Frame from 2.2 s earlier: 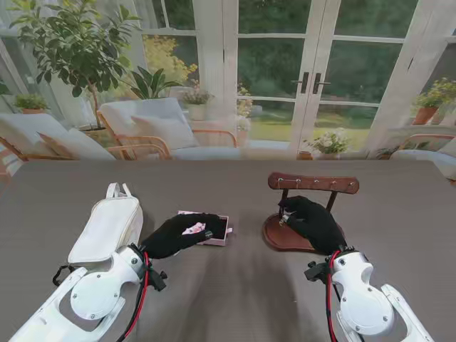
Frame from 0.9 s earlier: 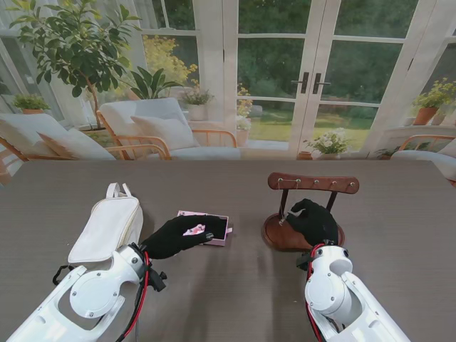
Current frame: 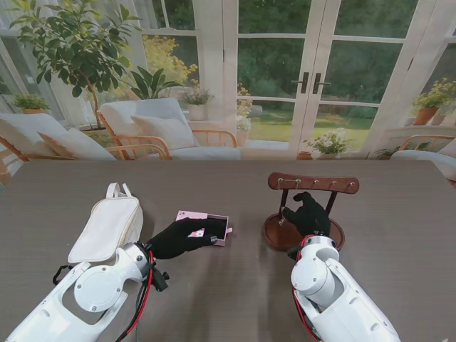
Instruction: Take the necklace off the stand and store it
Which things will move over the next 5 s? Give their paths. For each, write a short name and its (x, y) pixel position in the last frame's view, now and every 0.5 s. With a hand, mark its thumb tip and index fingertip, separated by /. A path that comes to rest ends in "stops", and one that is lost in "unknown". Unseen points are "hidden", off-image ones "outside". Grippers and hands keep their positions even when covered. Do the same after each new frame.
silver necklace: (281, 208) (282, 208) (285, 208) (286, 207) (289, 204) (291, 202) (291, 202) (291, 199) (291, 199) (292, 197) (293, 195)
left hand: (216, 239)/(225, 226) (217, 241)/(225, 227) (218, 242)/(227, 229) (220, 243)/(227, 230) (221, 245)/(228, 232) (222, 245)/(229, 233) (222, 246)/(229, 234) (222, 247)/(230, 234) stops
right hand: (282, 209)/(294, 198) (283, 205)/(290, 200) (290, 204)/(292, 201) (291, 201)/(294, 198) (293, 195)/(297, 193) (295, 192)/(299, 189) (296, 191)/(299, 189) (297, 189)/(301, 186) (297, 188)/(301, 186) (299, 187)/(302, 184) (299, 184)/(303, 181)

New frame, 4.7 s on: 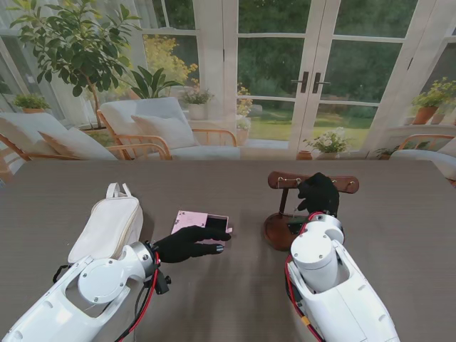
silver necklace: (293, 196) (294, 194) (294, 192) (292, 192) (288, 191) (284, 190) (279, 191) (274, 194) (274, 198) (273, 204) (272, 211)
left hand: (223, 249)/(231, 237) (223, 249)/(231, 238) (223, 250)/(232, 239) (223, 250)/(232, 239) (223, 251)/(232, 240) (223, 251)/(232, 241) (223, 252)/(232, 242) (223, 253)/(232, 242) (216, 244)/(226, 232) (202, 242)/(215, 221) (186, 246)/(201, 213)
right hand: (299, 185)/(302, 182) (300, 182)/(303, 180) (299, 179)/(303, 177) (296, 177)/(300, 175) (291, 176)/(294, 174) (285, 174)/(289, 172) (280, 175)/(284, 172) (276, 174)/(280, 172) (277, 176)/(279, 177) (276, 180)/(277, 183) (275, 184)/(275, 188)

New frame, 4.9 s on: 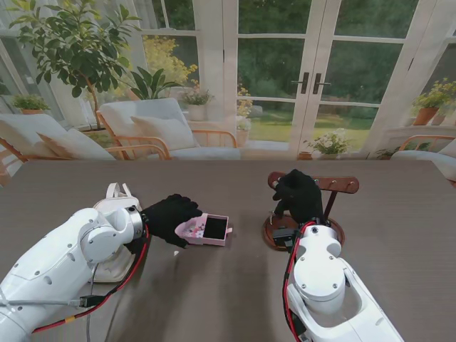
silver necklace: (271, 210) (272, 212) (274, 213) (275, 213) (273, 214) (272, 215) (265, 214) (256, 213) (247, 212) (241, 213) (237, 215)
pink jewelry box: (202, 228) (202, 228) (203, 229) (205, 230) (207, 231) (209, 232) (212, 235) (215, 239) (218, 243) (221, 241) (225, 239)
left hand: (187, 247)/(202, 213) (184, 246)/(199, 211) (185, 244)/(201, 209) (189, 244)/(205, 209) (191, 246)/(207, 211) (193, 248)/(209, 213) (195, 252)/(211, 216) (196, 256)/(214, 219) (198, 259)/(217, 222) (201, 259)/(221, 219) (204, 257)/(224, 216)
right hand: (274, 184)/(275, 188) (276, 185)/(276, 189) (277, 185)/(278, 190) (278, 186)/(278, 190) (277, 186)/(278, 191) (277, 187)/(278, 192) (269, 187)/(270, 191) (259, 186)/(260, 191) (250, 186)/(250, 191) (243, 185)/(244, 190) (238, 186)/(239, 191)

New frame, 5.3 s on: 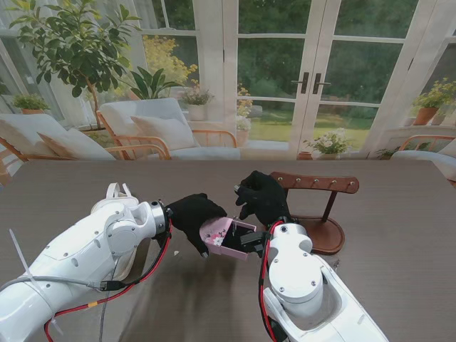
pink jewelry box: (227, 237) (228, 235) (228, 232) (228, 229) (228, 229) (228, 228) (229, 226) (229, 224) (228, 222) (224, 219) (220, 218)
left hand: (206, 256)/(227, 214) (207, 254)/(227, 212) (207, 251)/(228, 209) (208, 249)/(228, 207) (208, 249)/(228, 206) (208, 248)/(228, 205) (208, 247)/(227, 203) (209, 245)/(228, 201) (209, 244)/(228, 199) (211, 242)/(228, 197) (212, 241)/(229, 197)
right hand: (237, 187)/(237, 192) (237, 196)/(240, 196) (238, 205)/(243, 200) (238, 212)/(246, 203) (240, 213)/(246, 201) (246, 214)/(246, 209) (255, 208)/(263, 203) (259, 218)/(266, 212) (256, 223)/(261, 216) (245, 226)/(249, 217) (233, 227)/(238, 220)

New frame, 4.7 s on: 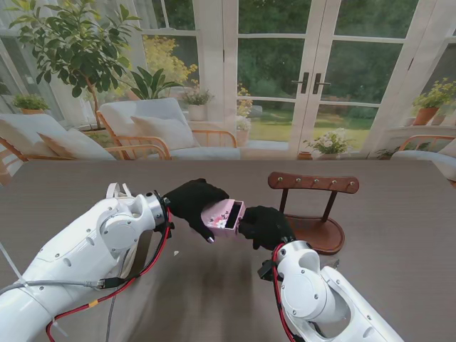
pink jewelry box: (222, 218) (219, 217) (219, 219) (220, 220) (224, 221) (226, 220) (227, 219) (226, 219) (225, 218) (228, 219) (233, 220)
left hand: (212, 241)/(229, 197) (212, 241)/(229, 197) (213, 242)/(230, 197) (214, 244)/(231, 199) (217, 246)/(235, 200) (218, 245)/(237, 198) (220, 245)/(237, 198) (221, 245)/(236, 198) (216, 225)/(224, 191) (193, 210)/(193, 186) (161, 209)/(153, 187)
right hand: (239, 227)/(243, 219) (228, 227)/(234, 220) (231, 221)/(241, 220) (232, 216)/(245, 221) (224, 216)/(239, 228) (221, 215)/(237, 232) (218, 214)/(234, 232) (216, 215)/(231, 233) (219, 215)/(233, 233) (225, 215)/(238, 233) (229, 217)/(242, 235)

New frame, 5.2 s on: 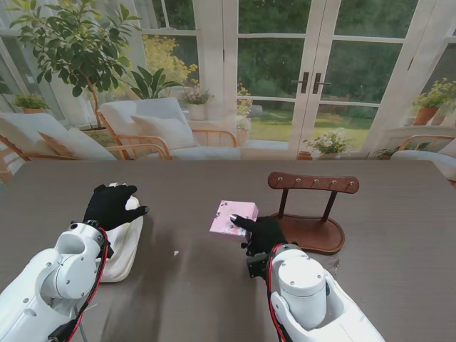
pink jewelry box: (234, 220) (235, 222) (236, 222) (237, 222) (238, 222) (240, 220) (242, 219) (247, 217) (251, 215) (254, 214) (255, 214)
small white backpack: (108, 235) (108, 235) (108, 235) (110, 235) (115, 233) (124, 229) (138, 237) (156, 247) (180, 253) (195, 255) (200, 254)
left hand: (148, 209)/(137, 188) (122, 216)/(102, 194) (110, 225)/(81, 207) (110, 229)/(81, 218) (116, 228)/(94, 220) (125, 224)/(110, 212) (140, 232)/(129, 217) (159, 240)/(152, 224) (182, 246)/(180, 229) (197, 246)/(200, 228) (201, 243)/(207, 225)
right hand: (231, 217)/(243, 235) (232, 219)/(244, 236) (233, 219)/(245, 236) (234, 219)/(246, 237) (235, 218)/(247, 236) (238, 217)/(249, 235) (239, 217)/(251, 234) (244, 214)/(255, 232) (248, 211)/(260, 229) (252, 209)/(263, 228) (252, 209)/(264, 228)

